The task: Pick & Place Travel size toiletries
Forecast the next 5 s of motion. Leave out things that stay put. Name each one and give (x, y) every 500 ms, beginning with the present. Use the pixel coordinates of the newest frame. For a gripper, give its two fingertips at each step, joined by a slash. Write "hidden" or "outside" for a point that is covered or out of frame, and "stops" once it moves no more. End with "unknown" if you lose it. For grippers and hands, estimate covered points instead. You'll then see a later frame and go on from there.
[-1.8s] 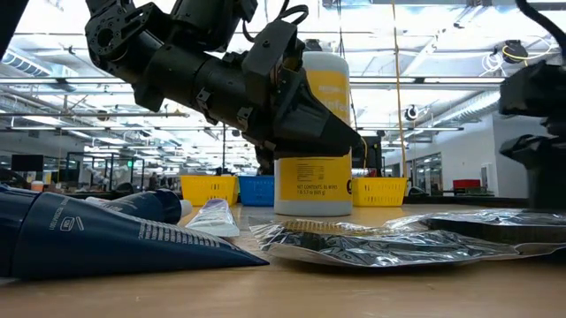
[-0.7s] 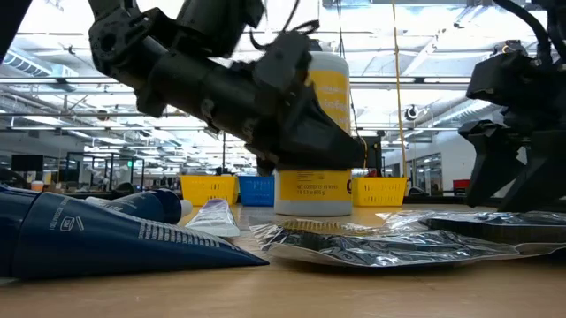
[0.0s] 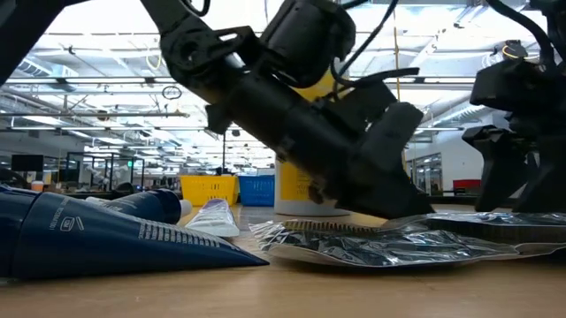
black comb in clear wrapper: (460, 216) (460, 216) (460, 216) (458, 208) (447, 185) (446, 186) (445, 187) (445, 188) (432, 132) (418, 76) (405, 30)
robot's left gripper: (408, 227)/(421, 227) (404, 240)/(416, 242) (404, 241)/(417, 242) (404, 241)/(417, 242) (404, 241)/(417, 241) (405, 241)/(418, 242) (405, 241)/(418, 242) (406, 241)/(419, 241) (410, 236)/(422, 235) (377, 141)/(387, 134) (330, 18)/(336, 6)
robot's right gripper: (510, 215)/(482, 207) (531, 224)/(502, 214) (523, 221)/(496, 210) (489, 216)/(466, 204) (471, 189)/(451, 180) (464, 174)/(445, 166) (473, 133)/(457, 148) (445, 160)/(444, 177) (454, 170)/(454, 172) (447, 108)/(446, 110) (424, 11)/(423, 14)

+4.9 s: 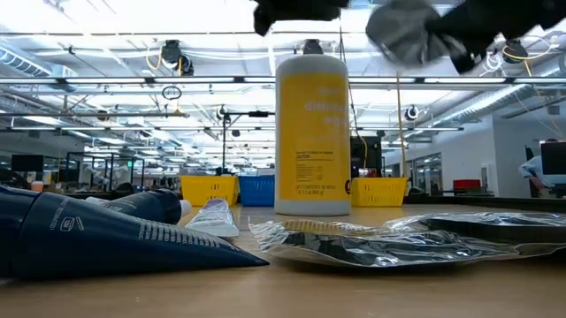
black comb in clear wrapper: (408, 32) (396, 21) (385, 10) (374, 2) (369, 4) (367, 4) (361, 5) (354, 5) (315, 33) (268, 68) (226, 102)
robot's left gripper: (339, 19)/(345, 7) (324, 1)/outside (326, 1)/outside (326, 2)/outside (340, 0)/outside outside outside outside outside (255, 46)/(255, 46) (226, 91)/(226, 91)
robot's right gripper: (429, 32)/(427, 34) outside outside outside outside outside outside/(384, 0) outside/(382, 7) outside/(383, 17) stops

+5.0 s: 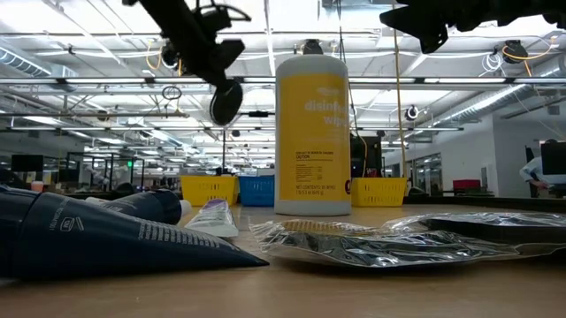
black comb in clear wrapper: (226, 102) (218, 137) (212, 167) (215, 179) hidden hidden hidden hidden hidden hidden hidden
black comb in clear wrapper: (501, 230) (501, 230) (501, 230) (501, 230) (501, 230) (501, 230) (501, 230) (501, 230) (501, 230) (494, 228) (489, 228)
robot's left gripper: (226, 91)/(226, 91) (213, 129)/(213, 129) (213, 158)/(213, 158) (214, 162)/(219, 164) (213, 147)/(226, 150) (227, 124)/(240, 121) (254, 93)/(254, 79) (296, 58)/(290, 30) (367, 63)/(367, 25) (395, 80)/(399, 44) (394, 82)/(398, 48)
robot's right gripper: outside/(383, 20) outside/(383, 20) (394, 0)/(383, 19) (394, 1)/(383, 19) (396, 13)/(386, 31) (442, 78)/(422, 96) outside/(516, 111) outside/(533, 108) outside/(555, 175) outside outside

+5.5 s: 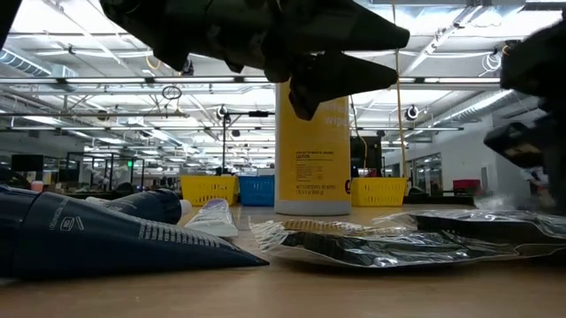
black comb in clear wrapper: (525, 211) (489, 152) (451, 96) (428, 57) (418, 37) (415, 31) (419, 30) (421, 30) (422, 31) (408, 26) (385, 18)
robot's left gripper: (396, 77)/(401, 41) (393, 84)/(401, 49) (397, 72)/(405, 36) (394, 75)/(405, 42) (389, 47)/(403, 16) (383, 34)/(397, 3) (388, 26)/(397, 4) (394, 15)/(394, 14) (394, 13)/(395, 12) (396, 9)/(396, 8) outside
robot's right gripper: outside (499, 134)/(499, 134) (464, 77)/(464, 77) (445, 38)/(445, 38) (431, 30)/(431, 30) (430, 24)/(430, 24) (430, 24)/(430, 24) (430, 24)/(430, 24) (431, 24)/(430, 25) (438, 17)/(426, 26) (438, 7)/(426, 19)

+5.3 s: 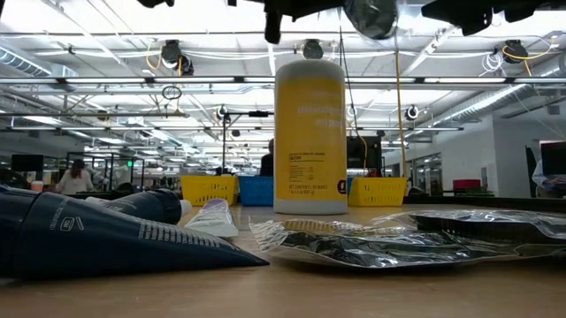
black comb in clear wrapper: (371, 13) (325, 41) (279, 69) (244, 103) (222, 130) (207, 141) (206, 151) (206, 157) (208, 157) hidden hidden
robot's left gripper: outside (307, 24)/(307, 24) (268, 55)/(268, 55) (243, 97)/(243, 97) (221, 127)/(221, 127) (208, 135)/(208, 135) (208, 149)/(208, 149) (207, 150)/(207, 150) (206, 151)/(211, 152) (210, 149)/(217, 151) (233, 117)/(239, 115)

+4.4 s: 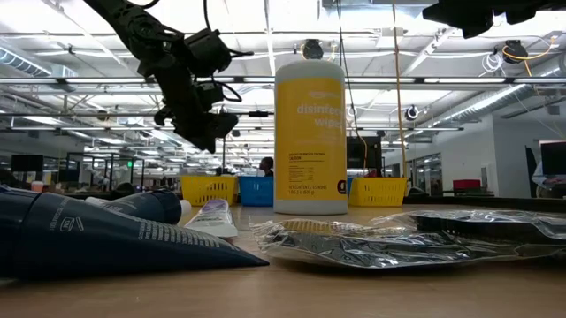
black comb in clear wrapper: (488, 228) (488, 228) (488, 228) (488, 228) (488, 228) (488, 228) (488, 228) (482, 219) (476, 212) (473, 209) (471, 207)
robot's left gripper: (206, 150)/(214, 152) (227, 127)/(233, 126) (245, 89)/(247, 81) (278, 20)/(275, 4) (321, 44)/(319, 23) (361, 72)/(362, 48) (367, 72)/(367, 47) (365, 77)/(367, 54) (358, 96)/(362, 76) stops
robot's right gripper: (440, 2)/(427, 14) (440, 2)/(427, 15) (441, 5)/(427, 17) (469, 40)/(441, 54) (540, 85)/(491, 105) outside/(559, 131) outside outside outside outside/(556, 276) (557, 242)/(557, 242)

